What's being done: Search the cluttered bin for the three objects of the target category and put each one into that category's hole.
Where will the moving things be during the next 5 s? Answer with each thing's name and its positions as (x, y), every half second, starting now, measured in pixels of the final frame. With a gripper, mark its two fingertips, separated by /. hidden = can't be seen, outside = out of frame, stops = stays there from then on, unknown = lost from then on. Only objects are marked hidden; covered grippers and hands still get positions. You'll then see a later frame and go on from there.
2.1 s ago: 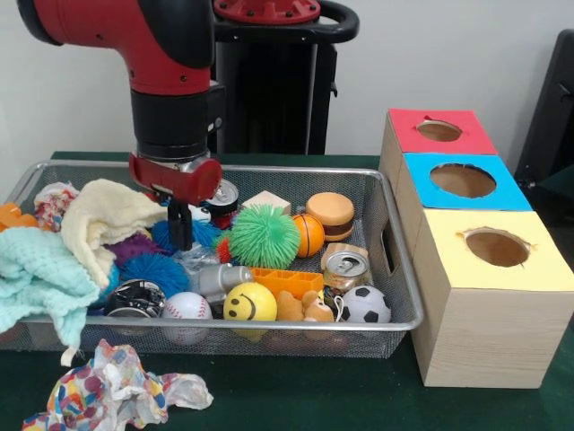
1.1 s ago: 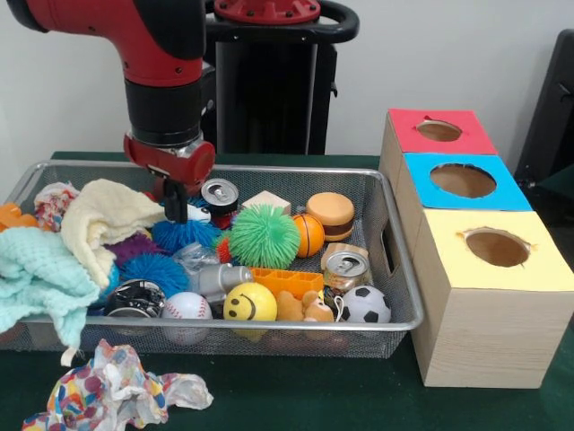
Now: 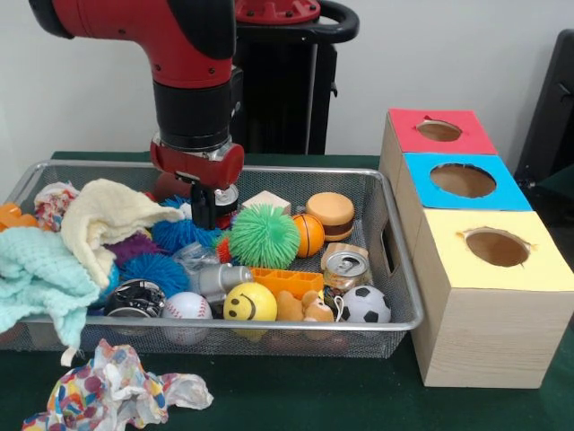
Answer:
gripper: (199, 226)/(199, 226) (213, 230)/(185, 222) (224, 235)/(196, 227) (230, 249)/(203, 242) (223, 252)/(196, 246) (211, 244)/(183, 237) (202, 236)/(174, 229) (213, 242)/(186, 235) (217, 257)/(190, 251) (213, 257)/(186, 250) (211, 261)/(184, 254)

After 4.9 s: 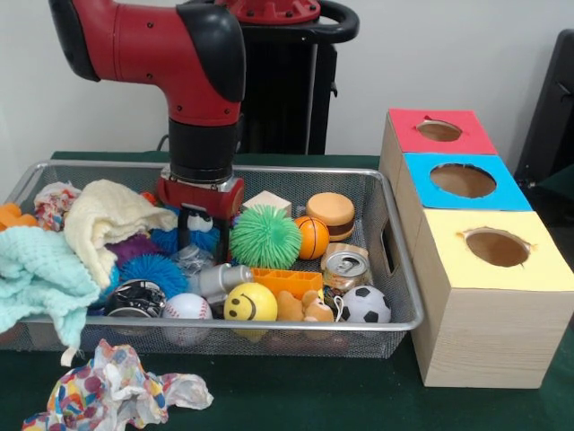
crushed clear plastic bottle: (192, 262) (190, 264) (187, 262) (184, 260) (182, 259) (178, 254) (170, 248) (201, 256) stops
gripper: (211, 259)/(184, 253) (208, 266)/(180, 260) (198, 263)/(182, 259) (184, 267)/(184, 267) (183, 267)/(183, 267) (182, 261)/(182, 261) (181, 237)/(181, 237) (179, 191)/(179, 191) (189, 187)/(189, 187) (209, 200)/(196, 197) (227, 208)/(199, 203)

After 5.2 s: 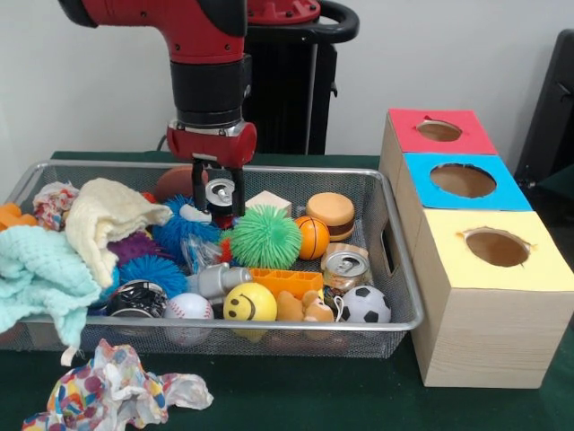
gripper: (229, 212)/(201, 207) (227, 222)/(198, 219) (237, 244)/(207, 244) (246, 240)/(217, 243) (230, 229)/(200, 233) (226, 227)/(195, 231) (239, 229)/(208, 234) (232, 226)/(200, 230) (215, 220)/(181, 223) (227, 232)/(193, 236) (221, 238)/(188, 241)

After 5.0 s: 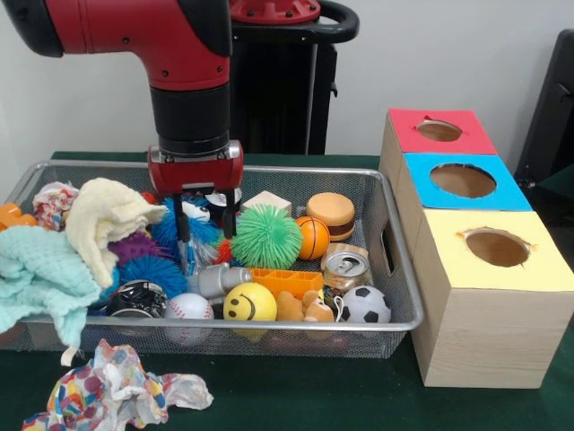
crushed clear plastic bottle: (197, 256) (201, 258) (204, 260) (204, 260) (204, 260) (202, 254) (197, 253) (199, 251) (199, 240) (196, 198) (239, 162)
gripper: (221, 238)/(188, 241) (216, 236)/(183, 240) (219, 244)/(186, 248) (226, 251)/(195, 255) (231, 254)/(200, 258) (220, 268)/(189, 272) (211, 274)/(189, 277) (208, 277)/(191, 279) (210, 263)/(193, 264) (194, 214)/(175, 213) (248, 172)/(227, 172)

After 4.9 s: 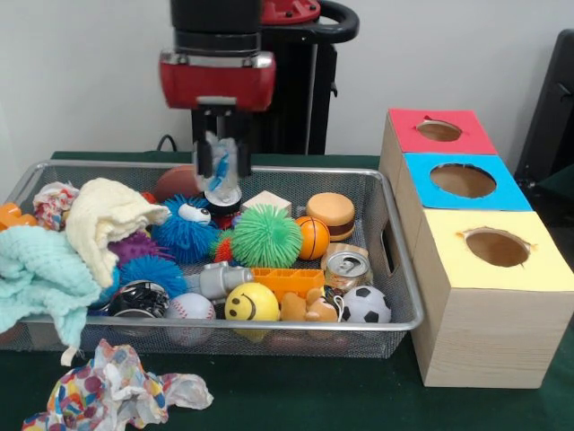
crushed clear plastic bottle: (218, 166) (324, 150) (424, 147) (439, 157) (436, 154) (438, 148) (441, 145) (447, 145) (459, 143) (460, 146) (457, 151)
gripper: (214, 182)/(193, 182) (351, 156)/(331, 157) (444, 154)/(428, 156) (460, 172)/(444, 174) (454, 169)/(438, 170) (454, 167)/(438, 168) (454, 165)/(438, 166) (460, 165)/(444, 165) (474, 162)/(458, 163) (477, 166)/(462, 167) (467, 178)/(451, 178)

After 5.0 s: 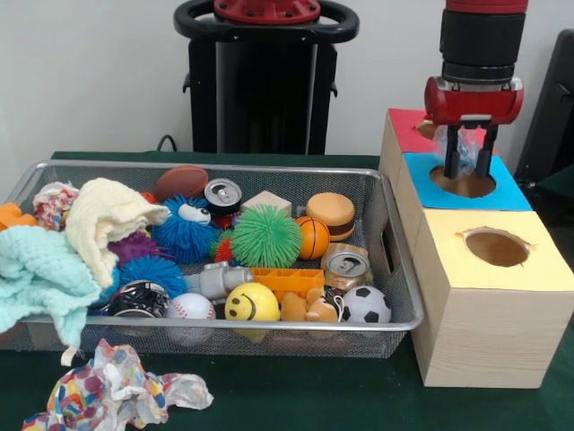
crushed clear plastic bottle: (457, 151) (453, 152) (453, 152) (460, 153) (485, 160) (490, 163) (491, 165) (487, 166) (479, 168) stops
gripper: (466, 178)/(450, 178) (460, 181)/(452, 181) (460, 181)/(452, 181) (464, 181)/(455, 182) (492, 190)/(483, 191) (501, 200)/(492, 200) (499, 202)/(491, 202) (495, 204)/(486, 204) (485, 206)/(476, 206) stops

